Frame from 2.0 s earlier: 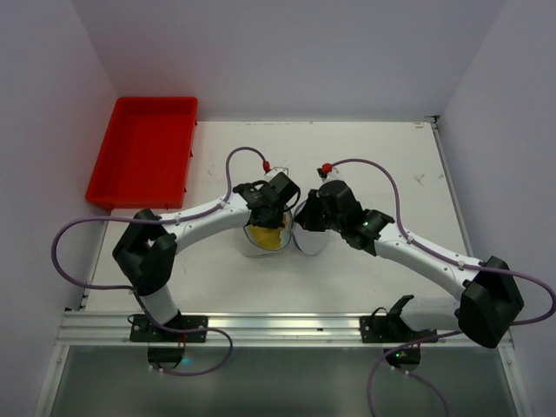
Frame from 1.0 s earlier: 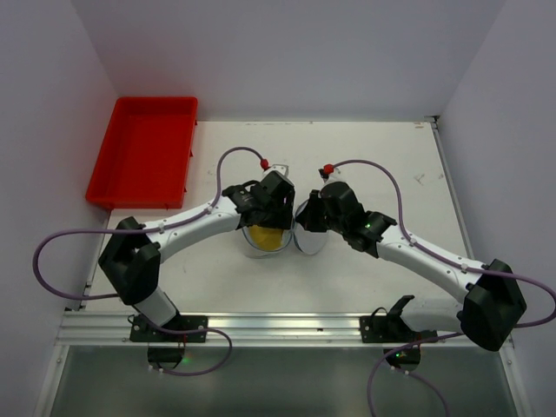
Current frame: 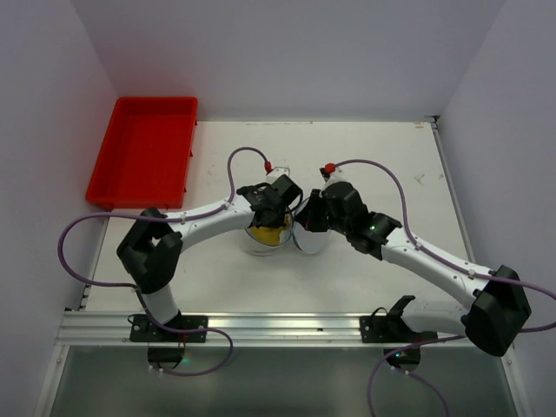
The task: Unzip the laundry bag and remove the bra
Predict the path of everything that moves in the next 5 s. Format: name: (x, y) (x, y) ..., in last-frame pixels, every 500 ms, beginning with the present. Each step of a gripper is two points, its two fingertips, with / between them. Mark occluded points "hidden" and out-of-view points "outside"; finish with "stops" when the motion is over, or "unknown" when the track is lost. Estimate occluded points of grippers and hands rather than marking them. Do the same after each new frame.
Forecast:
yellow bra: (268, 224) (266, 228) (268, 215) (268, 197) (259, 178) (255, 184) (220, 133) (175, 117) (148, 127) (150, 128) (149, 132)
robot's left gripper: (273, 221)/(273, 221) (258, 216)/(258, 216) (258, 203)/(258, 203) (268, 162)/(268, 162) (254, 127)/(254, 127) (250, 160)/(250, 160) (219, 111)/(219, 111) (152, 71)/(152, 71) (127, 101)/(127, 101) (133, 98)/(138, 96) (142, 116)/(166, 100)
robot's right gripper: (297, 217)/(297, 217) (304, 222)/(304, 222) (300, 216)/(300, 216) (298, 227)/(298, 227) (300, 226)/(300, 226) (297, 226)/(297, 226) (296, 223)/(296, 223) (297, 223)/(297, 223) (299, 230)/(299, 230) (297, 236)/(297, 236) (296, 229)/(296, 229)

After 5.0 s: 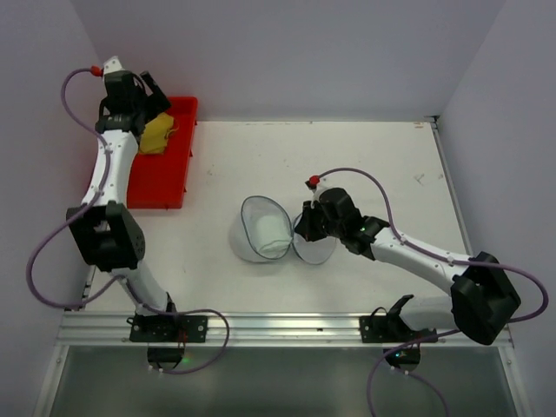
pale white bra: (270, 236) (265, 232) (265, 232) (264, 231) (266, 228) (271, 186) (219, 134) (161, 153) (139, 172) (145, 173) (152, 174)
robot's left gripper: (142, 116)/(167, 100) (259, 205)/(287, 209) (256, 227)/(284, 232) (264, 230)/(278, 232) (270, 226)/(270, 226) (266, 179)/(266, 179) (200, 113)/(200, 113) (126, 132)/(126, 132) (139, 174)/(145, 174) (156, 144)/(182, 135) (218, 224)/(239, 219)
robot's right gripper: (296, 229)/(296, 229) (291, 217)/(291, 217) (291, 217)/(291, 217) (290, 217)/(290, 217) (293, 219)/(293, 219) (296, 220)/(296, 220) (302, 224)/(302, 224) (299, 229)/(299, 229) (298, 231)/(298, 231) (297, 224)/(297, 224) (297, 217)/(312, 215)

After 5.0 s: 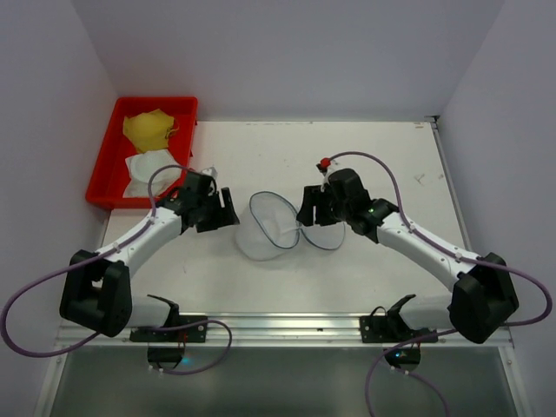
white mesh laundry bag: (285, 226) (287, 227) (280, 229) (276, 229) (274, 228) (273, 228) (273, 226) (277, 216) (269, 230) (266, 235) (264, 238)
robot's left gripper: (219, 227)/(239, 222) (229, 235)/(244, 231) (234, 235)/(239, 233) (233, 237)/(237, 235) (233, 240)/(236, 238) (233, 240)/(235, 239) (234, 238)/(234, 238) (246, 228)/(246, 228) (251, 231)/(251, 231) (249, 237)/(249, 237) (239, 239)/(242, 238)
robot's right gripper: (298, 216)/(315, 214) (335, 224)/(356, 234) (321, 224)/(338, 237) (318, 230)/(333, 246) (310, 235)/(322, 254) (311, 230)/(316, 242) (319, 217)/(319, 217) (313, 197)/(313, 197) (272, 234)/(272, 234) (257, 253)/(257, 253) (254, 259)/(254, 259)

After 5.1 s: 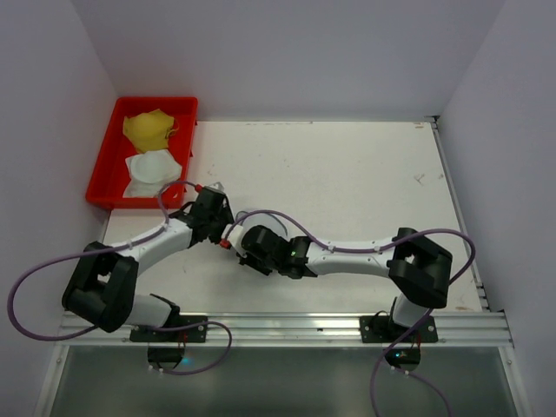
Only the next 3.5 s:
robot's left gripper: (233, 238)/(240, 235) (202, 228)/(224, 219) (179, 202)/(208, 191) (160, 195)/(191, 183) (128, 203)/(164, 194) (98, 235)/(135, 225) (107, 242)/(142, 230) (114, 240)/(148, 228)
robot's right gripper: (255, 260)/(255, 260) (254, 265)/(255, 262) (240, 271)/(250, 249) (259, 208)/(283, 191) (388, 168)/(423, 170) (427, 224)/(462, 222) (422, 228)/(458, 225) (414, 228)/(449, 222)

